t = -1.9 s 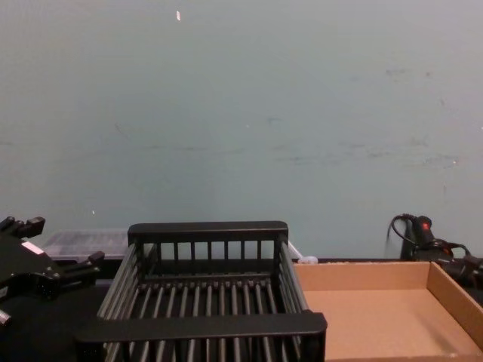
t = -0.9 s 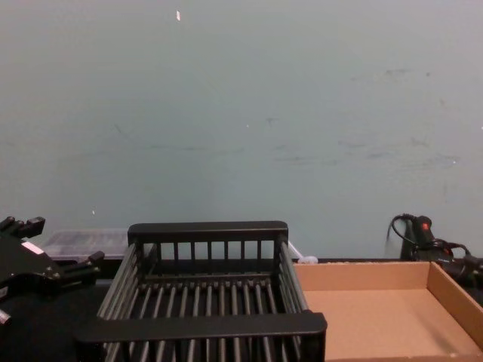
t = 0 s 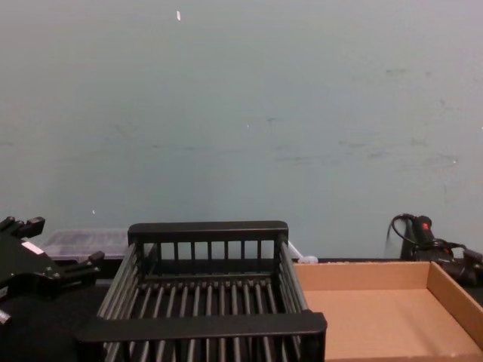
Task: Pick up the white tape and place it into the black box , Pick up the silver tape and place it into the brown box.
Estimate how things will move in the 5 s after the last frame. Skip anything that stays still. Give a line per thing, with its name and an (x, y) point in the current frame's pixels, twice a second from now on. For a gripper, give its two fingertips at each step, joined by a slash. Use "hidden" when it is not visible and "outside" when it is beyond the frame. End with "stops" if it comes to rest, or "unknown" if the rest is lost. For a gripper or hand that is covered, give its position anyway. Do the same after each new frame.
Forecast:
robot's right gripper: (468, 250)/outside outside outside outside outside outside outside outside outside outside outside

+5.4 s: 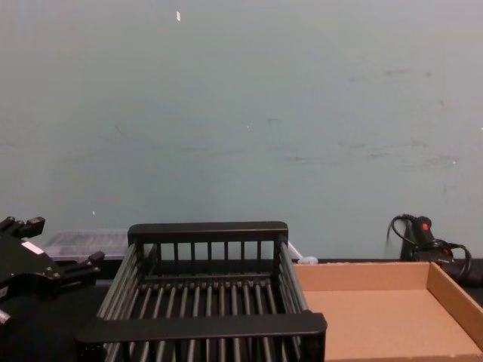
white tape roll: hidden (481, 356) (481, 338) (476, 314) (444, 290) (393, 267) (344, 246) (308, 233) (282, 234) (258, 235) (235, 236)
robot's right gripper: outside outside outside outside (471, 262)/(477, 260) (415, 234)/(421, 232) (371, 219)/(376, 217) (334, 205)/(340, 204) (308, 206)/(313, 205) (277, 205)/(283, 203) (256, 207)/(262, 205)

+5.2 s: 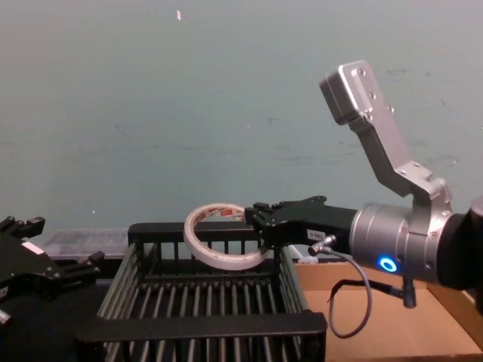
white tape roll: (226, 237) (226, 253) (222, 318) stops
robot's right gripper: (252, 208)/(257, 206) (252, 208)/(258, 206) (241, 211)/(264, 202) (234, 215)/(277, 198) (260, 205)/(310, 189) (292, 214)/(344, 196) (332, 235)/(385, 215) (365, 262)/(418, 237) (370, 327)/(422, 296) outside/(427, 349) outside

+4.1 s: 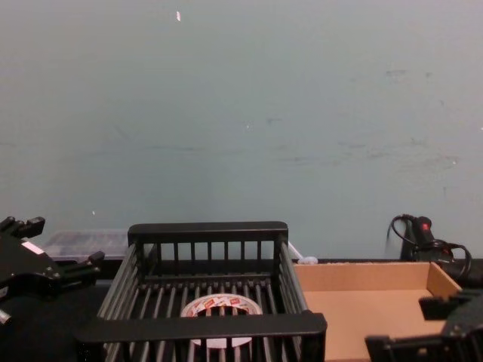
robot's right gripper: (370, 338)/(422, 306) outside/(429, 360) outside outside outside outside outside outside outside outside (383, 343)/(391, 336)

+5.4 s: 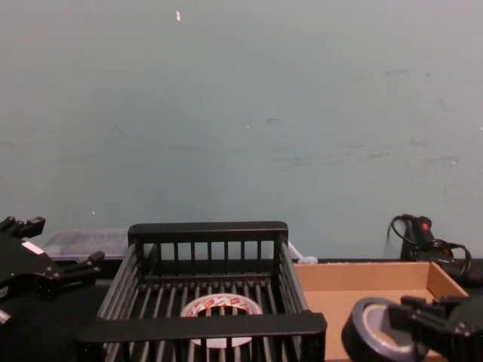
silver tape roll: (386, 337) (389, 287) (391, 270) (390, 275) (390, 280) (389, 285) (388, 313) (388, 324) stops
robot's right gripper: (393, 307)/(401, 303) (400, 262)/(409, 260) (403, 248)/(412, 246) (403, 256)/(412, 255) (401, 264)/(409, 263) (401, 264)/(410, 263) (388, 265)/(418, 261) (379, 267)/(428, 260) (374, 259)/(426, 251) (378, 246)/(433, 238) (380, 258)/(437, 250)

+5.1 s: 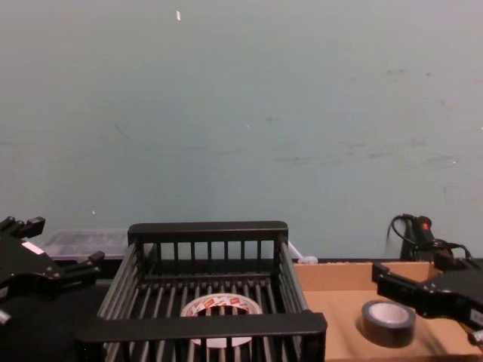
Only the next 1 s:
robot's right gripper: (378, 263)/(435, 254) (380, 273)/(438, 263) (379, 273)/(437, 263)

